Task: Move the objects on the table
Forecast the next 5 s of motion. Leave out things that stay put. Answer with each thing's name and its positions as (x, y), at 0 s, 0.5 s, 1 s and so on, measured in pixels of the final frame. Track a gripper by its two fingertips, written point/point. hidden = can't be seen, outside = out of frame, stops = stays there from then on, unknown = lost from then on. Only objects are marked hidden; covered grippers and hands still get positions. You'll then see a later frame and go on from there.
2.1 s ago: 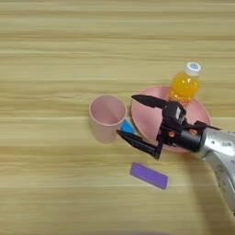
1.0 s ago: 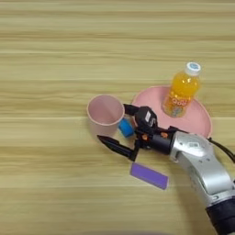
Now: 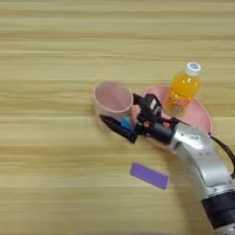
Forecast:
pink cup: (113, 109) (147, 94) (159, 104) (162, 109) stops
black robot gripper: (100, 116)/(118, 92) (132, 105)/(155, 81) (144, 112)/(166, 90) (148, 117)/(169, 97) (145, 115)/(167, 90) (145, 109)/(165, 81) (146, 128)/(161, 91) (142, 183)/(145, 137) (139, 198)/(142, 154) (140, 196)/(142, 157) (139, 190)/(141, 162)

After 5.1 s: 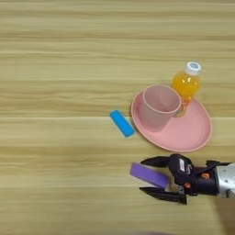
purple block: (149, 176) (155, 162) (161, 147) (174, 138) (191, 131) (190, 129) (181, 130) stops
black robot gripper: (139, 188)/(140, 163) (145, 170)/(147, 150) (151, 153)/(153, 138) (164, 141)/(166, 129) (180, 134)/(184, 124) (180, 130)/(184, 120) (176, 136)/(186, 116) (171, 161)/(181, 124) (140, 176)/(147, 135) (115, 173)/(128, 136) (103, 160)/(121, 129)

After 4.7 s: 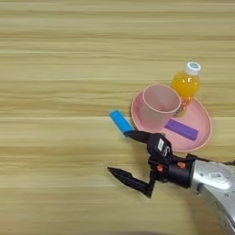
pink cup: (161, 108) (161, 108) (161, 108) (161, 108) (161, 108) (161, 108) (161, 108) (161, 108) (161, 108) (182, 103) (192, 101)
purple block: (181, 130) (181, 130) (181, 130) (181, 130) (181, 130) (181, 130) (181, 130) (181, 130) (182, 130) (201, 122) (210, 118)
blue block: (122, 123) (122, 123) (122, 123) (122, 123) (122, 123) hidden (127, 123) (127, 122) (128, 122) (146, 115) (154, 111)
pink plate: (171, 119) (171, 119) (171, 119) (171, 119) (171, 119) (171, 119) (171, 119) (171, 119) (172, 119) (189, 113) (198, 110)
orange juice bottle: (183, 90) (183, 90) (183, 90) (183, 90) (183, 90) (183, 90) (183, 90) (183, 90) (183, 90) (198, 84) (206, 81)
black robot gripper: (107, 168)/(123, 134) (100, 155)/(120, 125) (95, 145)/(118, 118) (97, 143)/(119, 117) (97, 141)/(117, 112) (95, 141)/(114, 114) (90, 145)/(110, 118) (84, 158)/(104, 130) (92, 156)/(115, 131) (111, 140)/(133, 121) (120, 134)/(142, 117)

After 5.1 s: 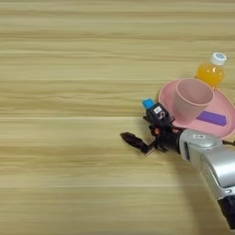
black robot gripper: (120, 134)/(143, 117) (110, 140)/(133, 119) (109, 133)/(134, 114) (114, 123)/(141, 107) (119, 114)/(147, 101) (120, 112)/(147, 100) (119, 110)/(146, 99) (116, 111)/(143, 99) (114, 112)/(141, 101) (112, 113)/(139, 103) (113, 113)/(140, 103)

